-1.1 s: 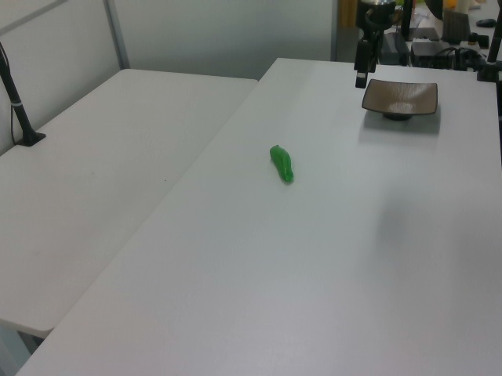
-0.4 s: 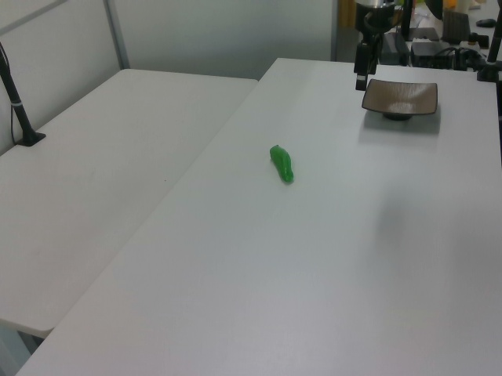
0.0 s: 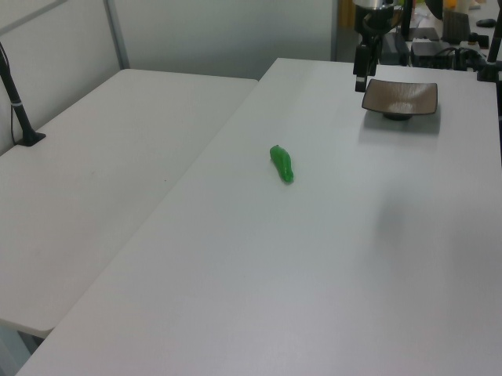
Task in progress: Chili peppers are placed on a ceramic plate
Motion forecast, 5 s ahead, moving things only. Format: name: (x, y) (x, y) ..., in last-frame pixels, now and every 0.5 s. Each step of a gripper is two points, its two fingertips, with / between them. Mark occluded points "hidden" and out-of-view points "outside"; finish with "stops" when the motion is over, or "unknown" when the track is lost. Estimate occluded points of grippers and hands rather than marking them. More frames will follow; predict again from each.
green chili pepper: (282, 163) (282, 163) (282, 163) (282, 163) (282, 163) (282, 163) (284, 163) (286, 156) (288, 141) (308, 123) (324, 105)
gripper: (370, 77)/(361, 92) (355, 83)/(337, 96) (327, 100)/(299, 105) (314, 130)/(283, 129) (306, 148)/(276, 149) (299, 156)/(270, 157) (293, 160)/(275, 161) (288, 158)/(277, 159) (288, 137)/(278, 139) (308, 120)/(299, 125) (322, 102)/(316, 109)

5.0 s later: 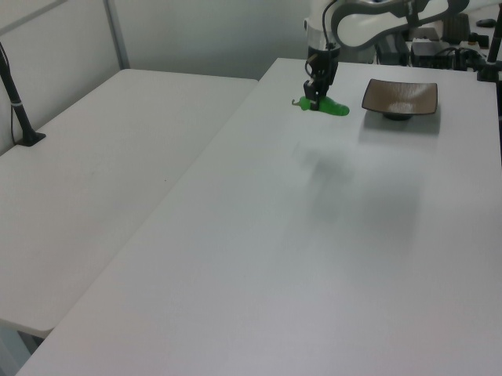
green chili pepper: (323, 106) (341, 82) (361, 70) (377, 77) (386, 92) (393, 99) stops
gripper: (321, 104)/(315, 110) (338, 81)/(335, 88) (356, 69)/(356, 76) (378, 69)/(380, 75) (385, 70)/(391, 77) (383, 63)/(394, 78) (379, 69)/(387, 82) (375, 64)/(380, 76) (372, 58)/(374, 70) (368, 58)/(367, 70) (375, 57)/(372, 70)

